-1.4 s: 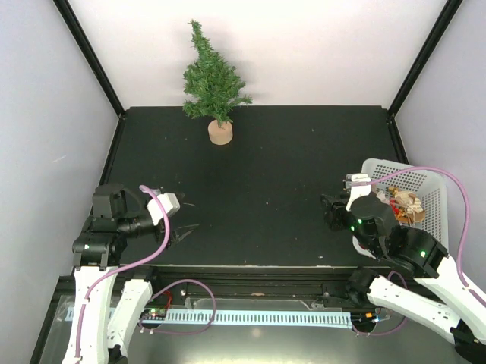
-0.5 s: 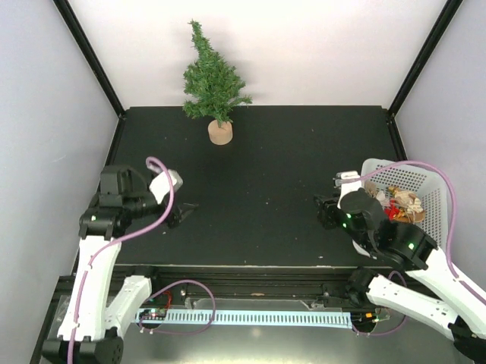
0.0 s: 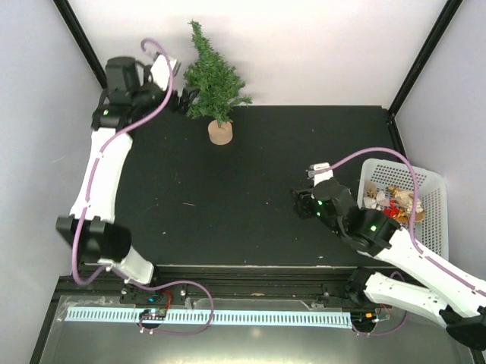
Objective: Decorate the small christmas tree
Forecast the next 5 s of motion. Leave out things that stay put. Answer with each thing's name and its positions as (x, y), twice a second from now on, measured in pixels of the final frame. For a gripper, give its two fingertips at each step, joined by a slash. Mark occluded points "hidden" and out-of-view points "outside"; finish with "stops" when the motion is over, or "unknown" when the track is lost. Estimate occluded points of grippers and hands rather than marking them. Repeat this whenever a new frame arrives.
small potted christmas tree: (214, 89) (215, 91) (217, 93) (230, 116) (248, 150) (248, 160) (246, 164) stops
robot's left gripper: (174, 74)/(199, 90) (198, 56)/(221, 67) (216, 56)/(218, 57) (221, 89)/(223, 90) (256, 125)/(257, 127) (256, 137)/(257, 139) (250, 140)/(252, 144) (243, 133)/(251, 148) (229, 138)/(244, 163) (161, 151)/(183, 167) (158, 174)/(174, 181)
robot's right gripper: (292, 190)/(310, 187) (284, 185)/(302, 182) (278, 186)/(296, 182) (286, 179)/(305, 176) (295, 190)/(314, 188) (296, 191)/(315, 190) (297, 192)/(315, 190) (300, 192)/(319, 191) (311, 189)/(330, 190) (348, 185)/(365, 193) (353, 195)/(370, 203)

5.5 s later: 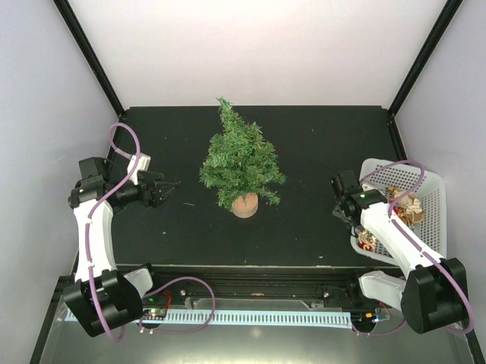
white basket of ornaments: (399, 212) (363, 215) (344, 214) stops
string of white ball lights: hidden hidden (314, 208) (315, 208) (315, 208) (315, 208) (315, 208) (314, 208) (317, 206) (323, 200) (325, 195)
robot's left gripper: (163, 176)/(177, 186) (167, 178)/(177, 183) (159, 173)/(175, 184) (156, 168)/(173, 177) (159, 168)/(174, 173) (160, 170)/(174, 174) (160, 170)/(174, 174) (160, 170)/(174, 174) (158, 164)/(174, 172) (167, 151)/(182, 184) (246, 163)/(246, 197)
robot's right gripper: (345, 211)/(359, 219) (298, 221)/(314, 225) (292, 217)/(309, 222) (311, 196)/(324, 206) (306, 192)/(315, 205) (305, 185)/(310, 199) (305, 183)/(309, 197) (305, 185)/(305, 186) (309, 175)/(309, 175) (322, 151)/(322, 151) (327, 144)/(327, 144)

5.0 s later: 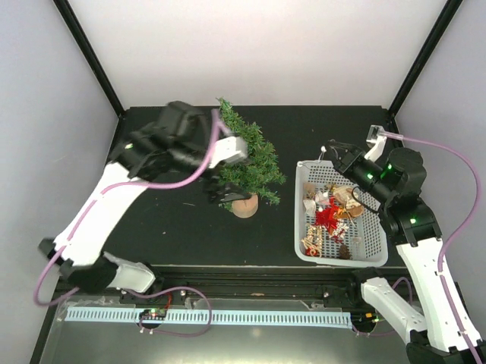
string of white ball lights: (325, 194) (321, 196) (321, 197) (321, 198) (320, 200) (317, 203) (309, 201) (302, 199) (295, 196) (289, 191) (287, 191)
robot's left gripper: (250, 164)/(250, 196) (291, 147)/(293, 175) (312, 168)/(309, 195) (322, 186)/(320, 203) (319, 193)/(319, 193) (310, 191)/(310, 191) (305, 176)/(305, 176) (298, 153)/(298, 153) (275, 117)/(275, 117) (262, 107)/(262, 107) (256, 104)/(256, 104)
robot's right gripper: (327, 144)/(327, 144) (324, 147)/(324, 147) (320, 149)/(320, 149) (319, 150)/(319, 150) (320, 151)/(320, 151) (318, 157)/(318, 157) (315, 160)/(321, 164) (327, 176)/(338, 174) (319, 197)/(336, 198) (324, 205)/(340, 211) (321, 221)/(336, 226)

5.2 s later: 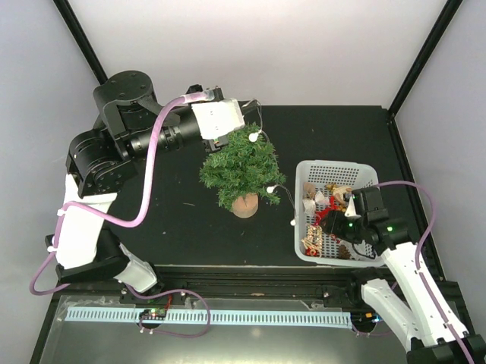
string of white ball lights: (287, 191) (286, 193) (285, 194) (284, 193) (282, 195) (281, 196) (282, 193) (282, 193) (281, 189) (273, 179) (271, 154)
robot's left gripper: (256, 104)/(256, 104) (255, 107)/(255, 107) (255, 110)/(255, 110) (253, 112)/(253, 112) (247, 112)/(247, 112) (251, 111)/(251, 111) (252, 115)/(252, 115) (252, 116)/(252, 116) (249, 119)/(249, 119) (236, 117)/(237, 118) (187, 83)/(188, 84)
robot's right gripper: (320, 222)/(335, 228) (317, 222)/(332, 228) (312, 224)/(329, 229) (310, 216)/(327, 220) (306, 222)/(321, 225) (308, 224)/(323, 227) (310, 216)/(325, 219) (311, 216)/(323, 218) (322, 210)/(322, 211) (337, 184)/(337, 184) (353, 151)/(353, 151)

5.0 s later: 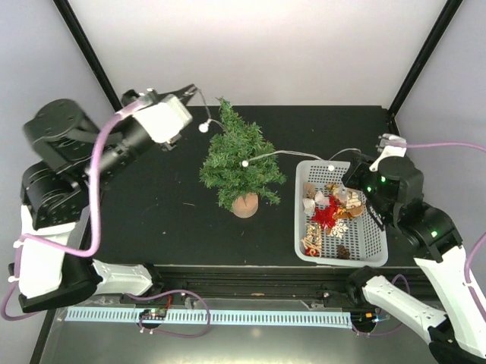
string of white ball lights: (273, 155) (241, 144) (225, 112) (220, 98) (220, 113) (219, 128) (216, 139) (210, 143) (205, 146) (206, 153) (208, 162)
robot's left gripper: (193, 86)/(194, 87) (126, 59)/(128, 60) (73, 11)/(73, 11) (82, 11)/(82, 11) (116, 46)/(116, 46) (123, 70)/(123, 70) (123, 75)/(123, 75) (115, 79)/(115, 79) (108, 80)/(108, 80) (110, 88)/(110, 88) (123, 106)/(123, 106)
robot's right gripper: (353, 154)/(353, 154) (353, 126)/(353, 126) (344, 89)/(344, 89) (325, 69)/(325, 69) (308, 86)/(308, 86) (307, 118)/(307, 118) (300, 151)/(300, 151) (291, 162)/(291, 162) (277, 167)/(277, 167) (271, 178)/(271, 178) (271, 178)/(272, 178)

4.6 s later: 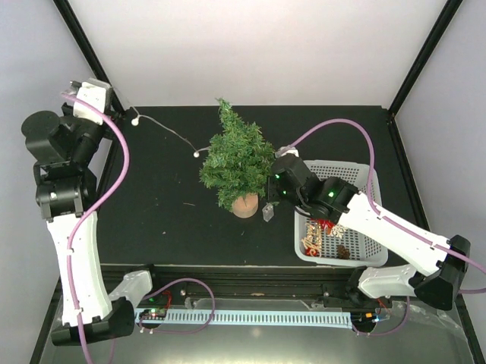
string of white ball lights: (207, 155) (208, 164) (214, 173) (216, 170) (229, 173) (242, 173) (249, 171) (252, 172) (253, 173) stops
robot's left gripper: (109, 90)/(109, 90) (132, 117)/(132, 117) (159, 156)/(159, 156) (161, 153)/(161, 153) (214, 148)/(214, 148) (260, 147)/(260, 147) (268, 101)/(268, 101) (281, 75)/(284, 82) (276, 59)/(276, 59) (246, 36)/(261, 62) (182, 50)/(213, 86)
robot's right gripper: (271, 180)/(271, 180) (271, 177)/(273, 177) (268, 175)/(279, 174) (263, 171)/(282, 170) (271, 164)/(297, 164) (291, 159)/(317, 161) (291, 160)/(317, 162) (290, 163)/(315, 165) (288, 166)/(313, 167) (303, 155)/(327, 161) (292, 153)/(310, 162)

